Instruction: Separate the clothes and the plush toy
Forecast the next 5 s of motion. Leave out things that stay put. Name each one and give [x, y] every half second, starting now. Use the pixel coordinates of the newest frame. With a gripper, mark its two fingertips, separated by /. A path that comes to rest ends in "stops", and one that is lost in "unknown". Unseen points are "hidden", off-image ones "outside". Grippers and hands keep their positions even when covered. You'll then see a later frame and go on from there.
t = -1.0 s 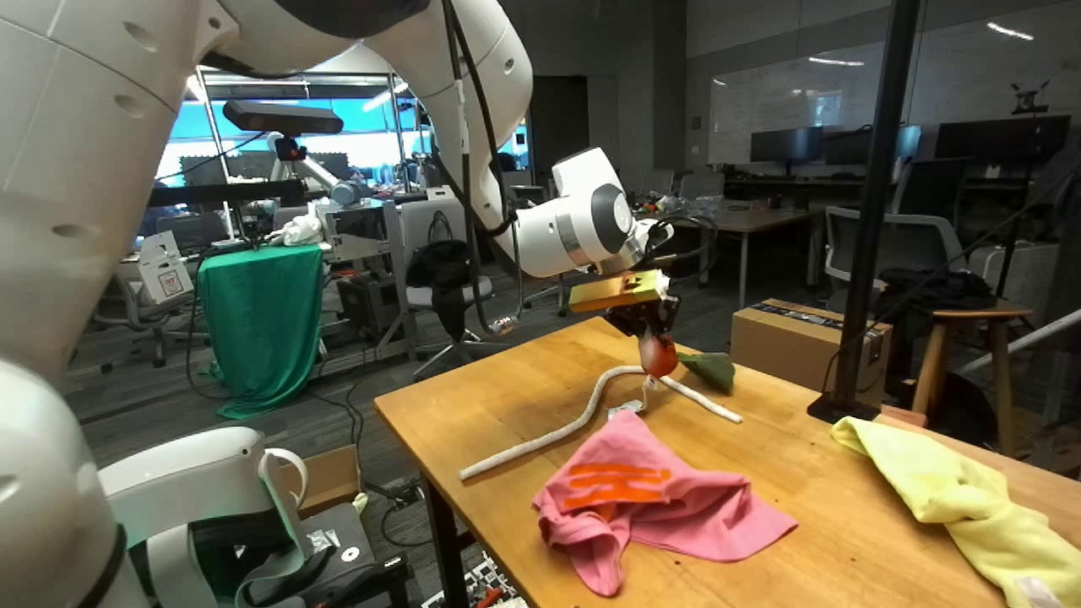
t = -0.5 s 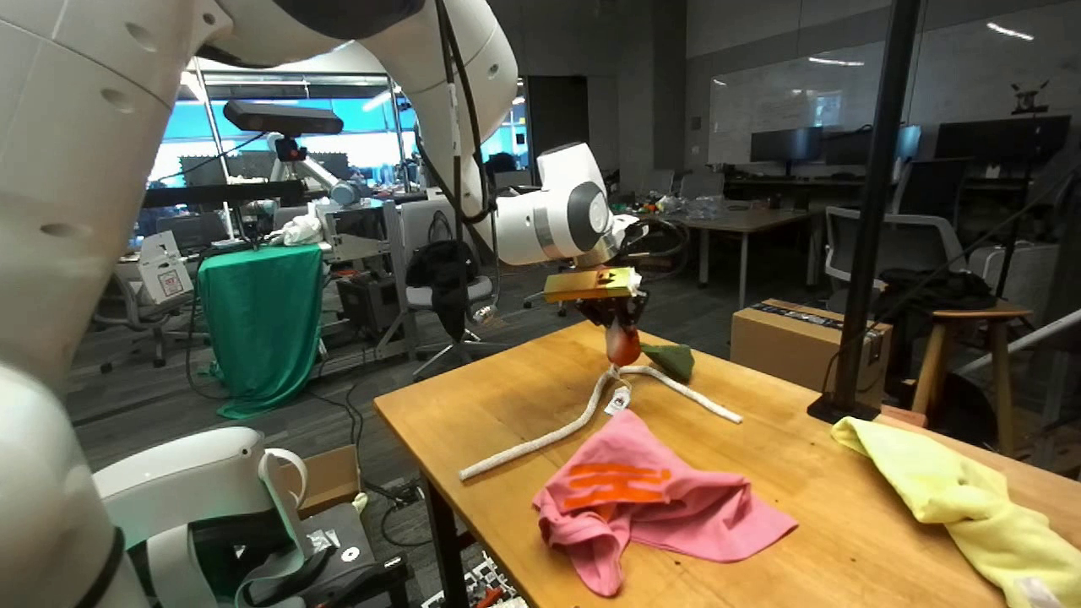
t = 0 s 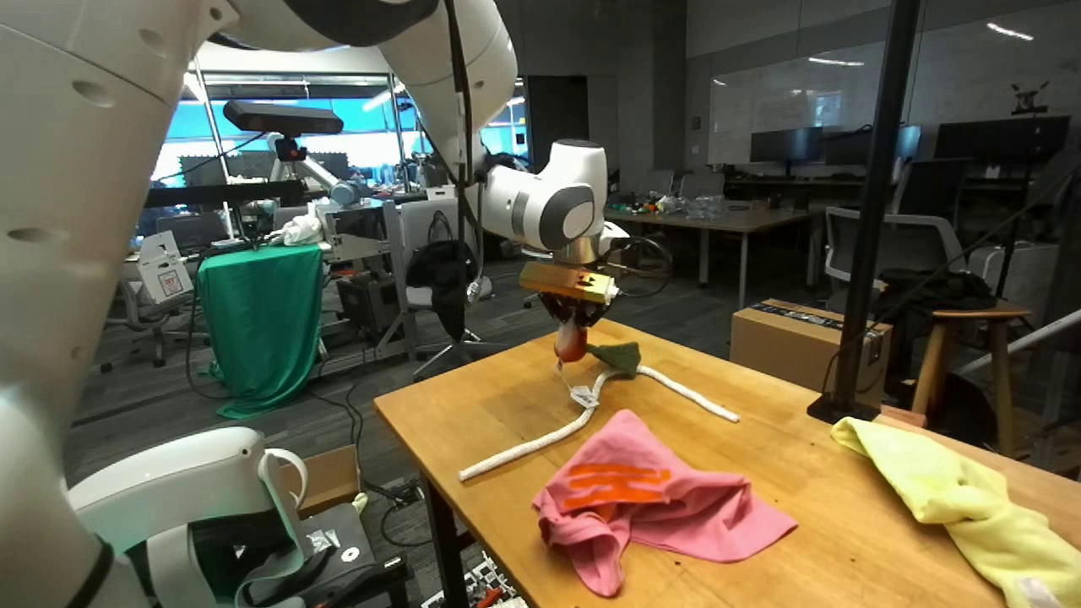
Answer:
red plush radish with green leaves: [593, 351] [567, 347] [542, 345] [521, 349] [498, 358] [477, 366] [466, 372] [461, 376] [458, 378] stops
gripper: [578, 337]/[571, 336] [556, 329]/[549, 326] [534, 326]/[527, 323] [511, 330]/[504, 326] [487, 340]/[481, 336] [464, 356]/[458, 351] [452, 363]/[447, 358] [456, 373]/[439, 357] [467, 379]/[435, 347] [501, 389]/[462, 364] [547, 360]/[504, 342]

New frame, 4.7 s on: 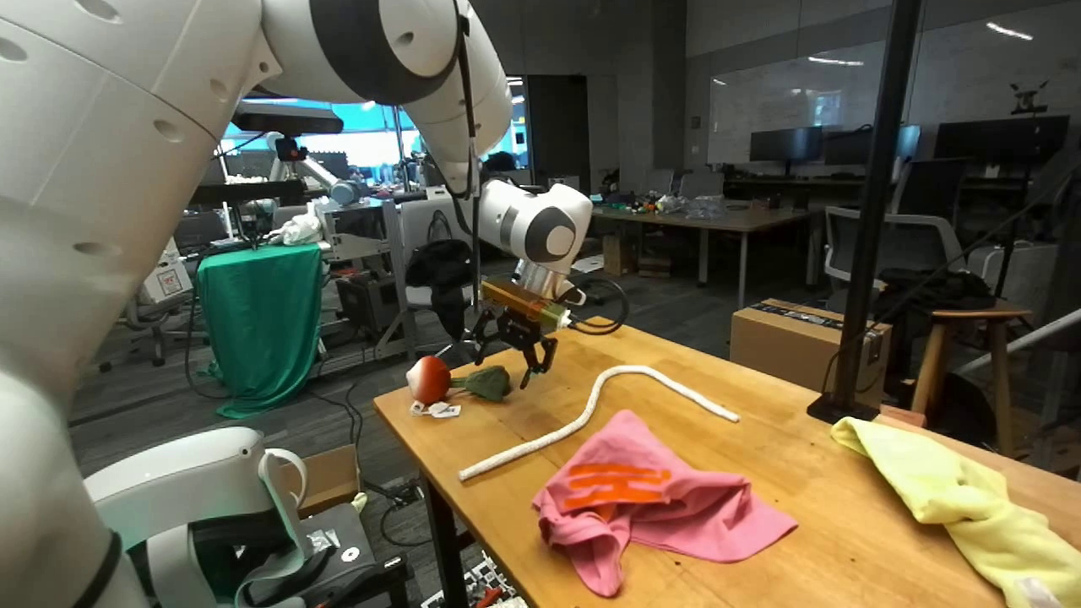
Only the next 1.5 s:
gripper: [522, 386]/[480, 365] [556, 340]/[512, 324] [578, 258]/[529, 247] [567, 211]/[513, 204]

